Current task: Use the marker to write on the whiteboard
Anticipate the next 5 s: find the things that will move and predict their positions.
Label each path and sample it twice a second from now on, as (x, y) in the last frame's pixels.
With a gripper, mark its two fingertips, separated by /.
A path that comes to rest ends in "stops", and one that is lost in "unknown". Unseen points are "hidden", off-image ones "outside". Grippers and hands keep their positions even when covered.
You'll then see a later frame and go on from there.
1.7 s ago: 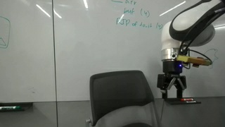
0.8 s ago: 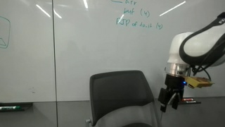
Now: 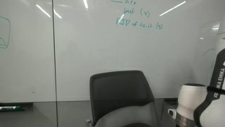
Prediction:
white marker with purple cap: hidden hidden hidden hidden hidden hidden hidden hidden (182, 117) (178, 109) (171, 97)
gripper: outside outside outside outside outside outside outside outside (182, 125)/(180, 126) (178, 107)/(175, 108) (169, 98)/(167, 99)

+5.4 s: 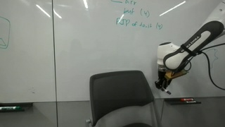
white marker with purple cap: (164, 90) (166, 82) (167, 80) (167, 81) (169, 77) (173, 79) (178, 82) (178, 81) (177, 79) (178, 80) (186, 93)
gripper: (165, 90)/(163, 91) (167, 83)/(165, 84) (168, 81)/(166, 82) (168, 82)/(166, 82) (170, 78)/(167, 78) (181, 82)/(179, 83) (181, 84)/(179, 85) (177, 84)/(175, 85) (176, 82)/(174, 83) (178, 77)/(176, 78) (189, 98)/(187, 99)

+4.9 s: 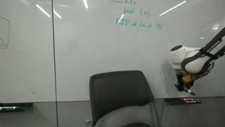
white marker with purple cap: (187, 90) (181, 102) (171, 96) (164, 90) (162, 89) (163, 89) (166, 90) (171, 90) (175, 89) (177, 92) (181, 103)
gripper: (188, 91)/(186, 92) (182, 104)/(180, 105) (169, 97)/(168, 98) (163, 91)/(161, 91) (162, 89)/(160, 89) (163, 89)/(161, 90) (167, 92)/(165, 93) (173, 91)/(171, 91) (176, 89)/(174, 90) (179, 91)/(177, 92) (181, 102)/(180, 103)

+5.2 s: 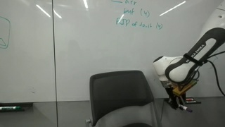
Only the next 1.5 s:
gripper: (183, 109)/(182, 110) outside outside outside

